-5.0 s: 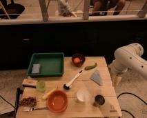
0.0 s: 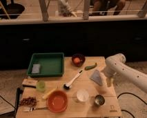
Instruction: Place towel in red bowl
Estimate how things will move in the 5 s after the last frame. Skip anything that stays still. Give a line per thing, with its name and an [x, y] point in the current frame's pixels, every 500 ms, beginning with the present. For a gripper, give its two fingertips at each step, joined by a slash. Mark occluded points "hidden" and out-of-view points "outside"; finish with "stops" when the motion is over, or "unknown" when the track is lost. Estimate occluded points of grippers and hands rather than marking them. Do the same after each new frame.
robot's right gripper: [107, 87]/[101, 74] [107, 87]/[100, 74] [106, 87]/[99, 74] [106, 87]/[98, 74] [106, 86]/[98, 74] [106, 86]/[98, 74] [105, 86]/[98, 74] stops

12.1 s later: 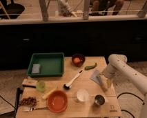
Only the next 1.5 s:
robot's right gripper: [107, 89]/[96, 78] [106, 88]/[96, 77] [104, 87]/[94, 77] [100, 84]/[96, 80]

